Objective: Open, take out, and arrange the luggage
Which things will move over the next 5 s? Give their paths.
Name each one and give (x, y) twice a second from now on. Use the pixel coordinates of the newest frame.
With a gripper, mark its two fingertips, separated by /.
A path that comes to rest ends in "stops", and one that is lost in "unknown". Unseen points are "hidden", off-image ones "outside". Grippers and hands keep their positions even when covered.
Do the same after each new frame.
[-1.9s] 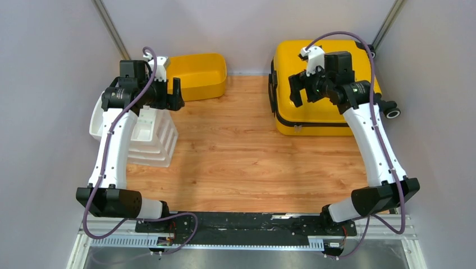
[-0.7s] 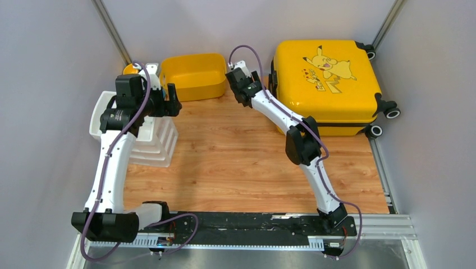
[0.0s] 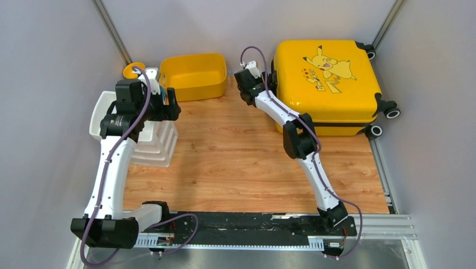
yellow Pikachu suitcase: (327, 87) (317, 91) (308, 95) (298, 99) stops
robot's left gripper: (159, 109)/(180, 109) (161, 112)/(182, 112) (176, 122)/(194, 122) (183, 127)/(198, 126) (185, 118)/(200, 120) (184, 113)/(199, 114) (192, 124)/(206, 129) (227, 139)/(236, 148) (239, 130)/(248, 139) (251, 132)/(259, 142) (240, 134)/(250, 144)
robot's right gripper: (262, 91)/(275, 88) (269, 91)/(269, 91) (263, 99)/(264, 99) (240, 124)/(243, 121) (233, 139)/(244, 126) (228, 115)/(242, 101) (285, 112)/(306, 104) (346, 134)/(363, 137) (346, 127)/(357, 130) (357, 120)/(369, 124) (306, 153)/(314, 149)

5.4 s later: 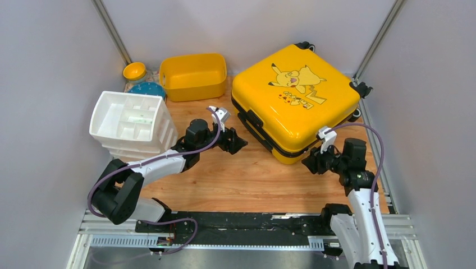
robot's left gripper: (237, 134)/(247, 142) (235, 133)/(247, 141) (236, 133)/(246, 140) (241, 140)/(251, 146) (244, 141)/(253, 147) (236, 147)/(244, 156) (256, 137)/(262, 146) (267, 143)/(272, 151) (270, 142)/(272, 145) (265, 144)/(265, 144) (254, 133)/(254, 133)
robot's right gripper: (301, 161)/(307, 157) (297, 156)/(302, 153) (300, 156)/(300, 156) (289, 160)/(289, 160) (273, 154)/(273, 154) (257, 147)/(268, 140) (284, 130)/(297, 125) (291, 128)/(305, 124) (292, 128)/(305, 124) (293, 128)/(305, 124) (299, 125)/(311, 122)

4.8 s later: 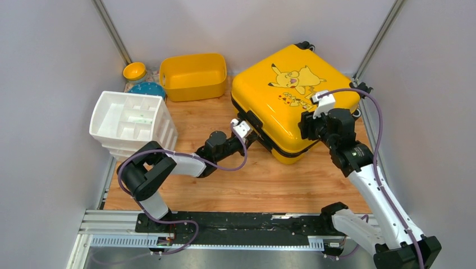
robot's left gripper: (256, 137)/(256, 137) (253, 130)/(253, 130) (253, 130)/(253, 130) (239, 115)/(239, 115) (231, 103)/(231, 103) stops
robot's right gripper: (299, 125)/(311, 121) (294, 132)/(305, 125) (271, 150)/(280, 140) (285, 152)/(292, 145) (309, 149)/(317, 143) (260, 142)/(265, 136) (246, 138)/(252, 132) (254, 142)/(258, 138) (264, 146)/(265, 145) (249, 139)/(258, 129) (254, 133)/(257, 131)

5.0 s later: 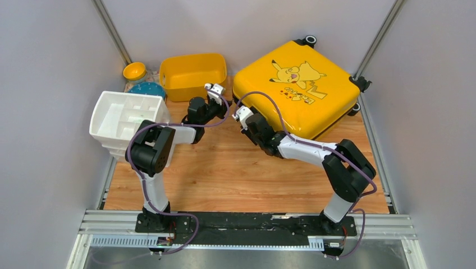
yellow Pikachu suitcase: (297, 97) (300, 98) (306, 102) (311, 107) (312, 109) (312, 109) (312, 109) (313, 109) (307, 110) (311, 108) (321, 106)
robot's left gripper: (231, 102)/(231, 102) (233, 106)/(233, 106) (240, 113)/(240, 113) (253, 103)/(253, 103) (234, 97)/(241, 103) (244, 80)/(252, 88) (251, 97)/(257, 105) (256, 113)/(260, 121) (259, 143)/(261, 153) (288, 142)/(290, 151) (271, 131)/(276, 145)
robot's right gripper: (254, 133)/(257, 131) (263, 140)/(265, 139) (284, 154)/(285, 152) (296, 159)/(297, 157) (293, 170)/(299, 151) (344, 115)/(357, 114) (382, 118)/(388, 118) (368, 107)/(372, 106) (343, 87)/(348, 85) (354, 70)/(370, 69) (360, 109)/(376, 113)

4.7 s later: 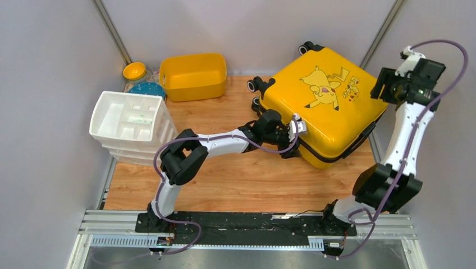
robot's left gripper: (299, 143)/(301, 155) (250, 110)/(258, 120) (269, 138)/(275, 148) (289, 135)/(295, 144) (293, 139)/(297, 145) (296, 142)/(296, 142) (277, 131)/(277, 131) (256, 112)/(256, 112) (258, 100)/(258, 100) (263, 93)/(263, 93) (262, 82)/(267, 87)
robot's right gripper: (370, 91)/(387, 94) (346, 115)/(361, 119) (329, 128)/(345, 128) (335, 136)/(353, 136) (336, 137)/(354, 137) (337, 138)/(355, 138) (332, 134)/(349, 132) (324, 121)/(338, 119) (336, 124)/(349, 122) (342, 121)/(355, 119) (344, 122)/(358, 120)

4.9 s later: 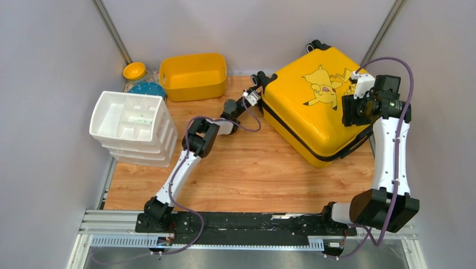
yellow Pikachu suitcase: (324, 104) (324, 104) (324, 104) (324, 104) (322, 105) (316, 108) (310, 121) (310, 122) (310, 122) (306, 121) (295, 114)
robot's left gripper: (265, 83)/(268, 86) (243, 97)/(251, 109) (238, 110)/(245, 125) (226, 128)/(233, 143) (222, 128)/(231, 143) (211, 122)/(223, 133) (210, 109)/(220, 118) (234, 115)/(239, 127) (242, 125)/(245, 137) (250, 135)/(250, 147) (254, 142)/(255, 155)
robot's right gripper: (344, 122)/(358, 119) (339, 118)/(356, 116) (271, 67)/(287, 58) (251, 81)/(264, 70) (249, 88)/(258, 80) (241, 111)/(246, 100) (253, 146)/(255, 128) (346, 124)/(368, 125) (374, 174)/(382, 177) (361, 142)/(368, 143) (339, 90)/(346, 90)

